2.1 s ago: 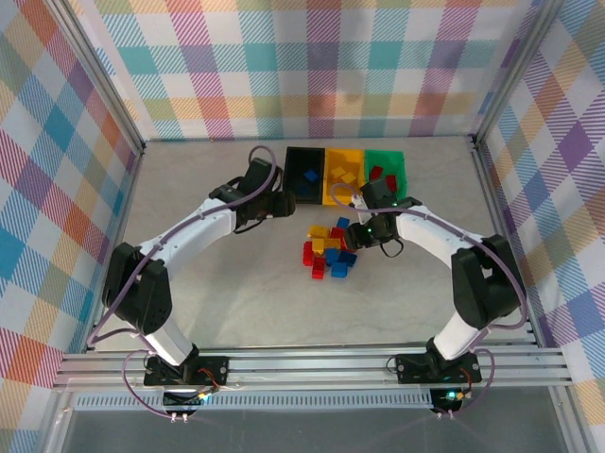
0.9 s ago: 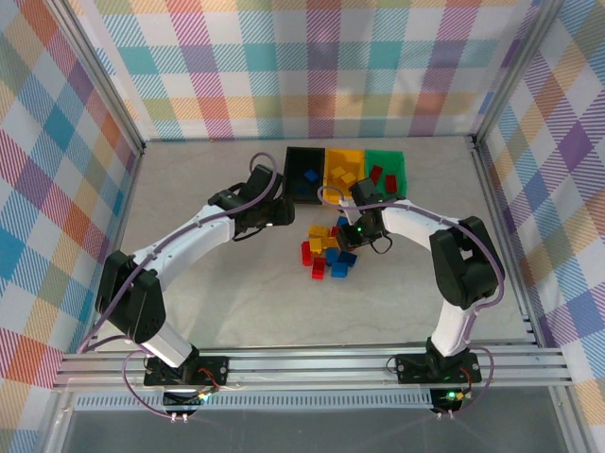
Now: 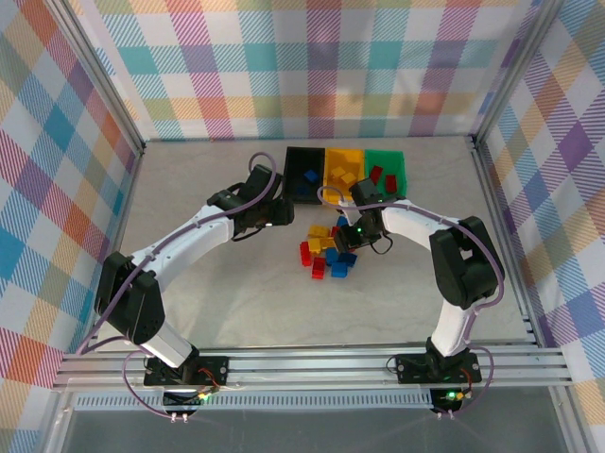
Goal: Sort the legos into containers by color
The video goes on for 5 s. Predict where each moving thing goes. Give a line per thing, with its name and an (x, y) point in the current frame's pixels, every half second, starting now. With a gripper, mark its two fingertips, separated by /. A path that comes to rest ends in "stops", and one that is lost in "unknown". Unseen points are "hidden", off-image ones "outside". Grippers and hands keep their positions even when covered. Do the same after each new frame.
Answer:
red lego brick: (348, 244) (349, 244) (353, 243) (388, 184) (382, 188) hidden hidden hidden (378, 190) stops
robot's left gripper: (266, 212)/(286, 211) (265, 210)/(285, 209) (264, 209)/(284, 208) (264, 216)/(284, 216) (273, 222)/(292, 223) (283, 234)/(303, 236) (283, 234)/(303, 237) (282, 235)/(302, 237) (279, 235)/(299, 237) (278, 233)/(298, 235) (275, 231)/(295, 233)
robot's right gripper: (339, 246)/(352, 242) (342, 247)/(352, 243) (348, 240)/(354, 238) (381, 177)/(387, 177) (379, 172)/(393, 171) (369, 197)/(386, 196) (350, 251)/(368, 249) (351, 260)/(367, 258) (351, 267)/(369, 264) (338, 259)/(357, 254) (343, 257)/(350, 255)

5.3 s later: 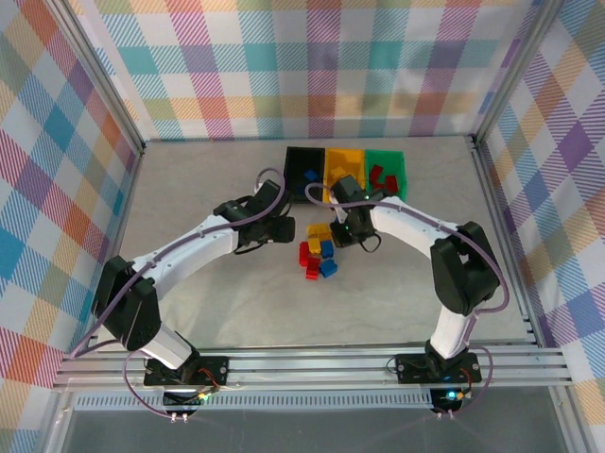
blue lego brick: (328, 268) (328, 268) (328, 268) (328, 268) (328, 268) (328, 268) hidden hidden hidden hidden (308, 177)
robot's left gripper: (266, 228)/(286, 229) (258, 231)/(279, 232) (258, 233)/(278, 235) (306, 252)/(323, 261) (323, 260)/(339, 270) (324, 261)/(338, 270) (325, 264)/(333, 269) (336, 238)/(344, 243) (309, 179)/(318, 180) (305, 165)/(313, 166) (298, 168)/(314, 170)
robot's right gripper: (339, 242)/(346, 240) (304, 181)/(311, 179) (300, 167)/(315, 164) (343, 173)/(361, 171) (369, 200)/(388, 202) (373, 200)/(393, 202) (377, 202)/(397, 204) (386, 202)/(406, 204) (386, 209)/(406, 211) (369, 230)/(388, 231) (343, 246)/(362, 245)

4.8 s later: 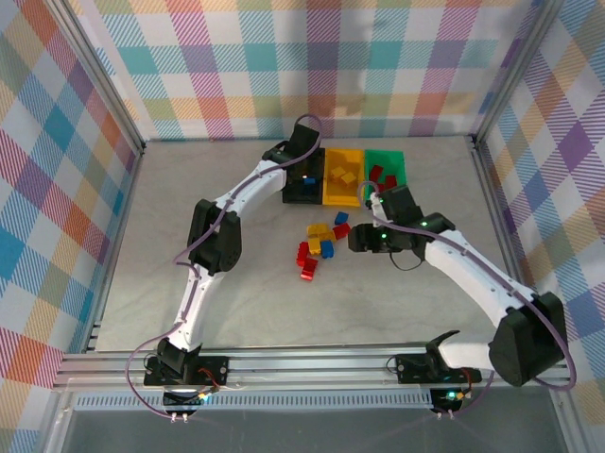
red lego brick: (341, 230) (341, 230) hidden (343, 232) (343, 232) (345, 231) (369, 205) (383, 181) (386, 184) stops
robot's left gripper: (301, 164)/(316, 166) (284, 186)/(301, 186) (265, 214)/(283, 214) (262, 214)/(280, 213) (262, 214)/(279, 213) (261, 214)/(279, 214) (265, 215)/(283, 215) (269, 217)/(287, 218) (277, 218)/(295, 219) (305, 229)/(323, 234) (315, 232)/(332, 236)
robot's right gripper: (351, 242)/(369, 241) (344, 241)/(363, 241) (337, 235)/(359, 235) (333, 229)/(354, 231) (333, 228)/(350, 229) (337, 228)/(352, 228) (358, 205)/(374, 206) (380, 170)/(395, 173) (375, 163)/(398, 167) (383, 185)/(408, 190) (387, 209)/(412, 215)

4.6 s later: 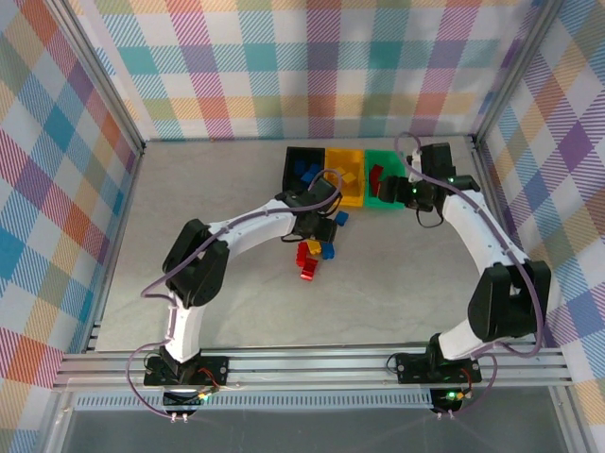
blue lego brick: (327, 250) (327, 251) (327, 254) (328, 255) (330, 255) (331, 255) hidden (308, 181) (311, 186) stops
small yellow lego brick: (314, 245) (314, 248) (314, 257) stops
robot's left gripper: (310, 230)/(327, 234) (317, 233)/(333, 237) (321, 246)/(337, 252) (321, 249)/(336, 254) (326, 250)/(340, 255) (330, 247)/(338, 250) (311, 172)/(320, 173) (303, 168)/(311, 168) (290, 177)/(308, 179) (269, 188)/(289, 188) (266, 191)/(285, 191)
robot's right gripper: (384, 193)/(409, 198) (388, 208)/(413, 214) (388, 211)/(414, 217) (390, 210)/(417, 216) (391, 211)/(418, 218) (391, 211)/(419, 218) (385, 217)/(411, 223) (355, 230)/(381, 234) (348, 226)/(372, 231) (335, 215)/(355, 220) (337, 215)/(354, 219)

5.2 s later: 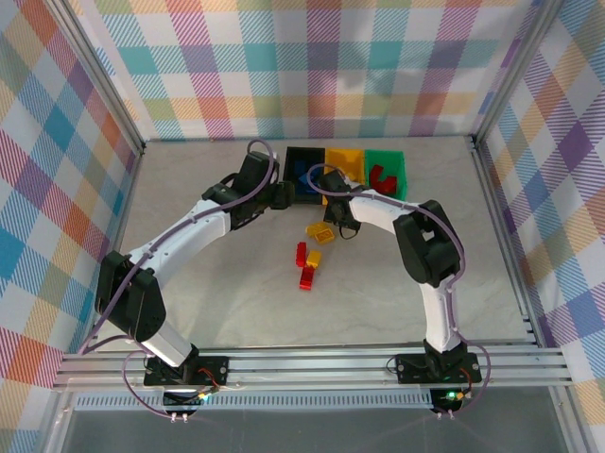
red lego brick: (301, 254) (301, 254) (301, 254) (301, 254) (301, 254) (301, 254) (301, 254) (299, 253) (296, 252) (289, 250) (285, 249)
robot's left gripper: (268, 191)/(287, 192) (268, 194)/(287, 195) (267, 194)/(287, 195) (267, 201)/(286, 202) (259, 215)/(279, 216) (265, 219)/(285, 221) (302, 243)/(320, 249) (308, 254)/(326, 261) (309, 255)/(326, 261) (311, 258)/(320, 262) (329, 228)/(338, 231)
robot's right gripper: (335, 216)/(352, 220) (332, 211)/(350, 215) (336, 211)/(342, 212) (331, 192)/(336, 192) (309, 161)/(314, 161) (311, 167)/(325, 167) (353, 187)/(369, 188) (364, 203)/(381, 204) (367, 205)/(384, 207) (371, 207)/(388, 209) (380, 210)/(398, 213)

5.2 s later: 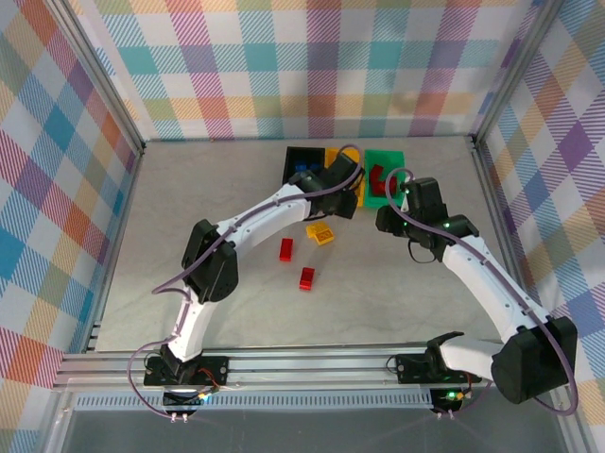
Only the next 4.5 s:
yellow lego brick: (324, 236) (324, 236) (324, 236) (324, 236) (324, 236) (324, 236) hidden hidden (344, 178) (343, 174)
robot's left gripper: (338, 202)/(347, 205) (331, 181)/(339, 183) (337, 171)/(345, 172) (326, 174)/(343, 177) (269, 188)/(289, 188) (251, 214)/(272, 214) (249, 216)/(269, 215) (249, 215)/(270, 215) (258, 218)/(278, 219) (274, 224)/(293, 227)
robot's right gripper: (382, 217)/(400, 220) (384, 225)/(401, 228) (383, 229)/(400, 232) (375, 231)/(394, 234) (333, 240)/(358, 236) (315, 241)/(340, 232) (317, 242)/(334, 235) (324, 232)/(337, 227) (338, 175)/(351, 173) (334, 163)/(352, 160)

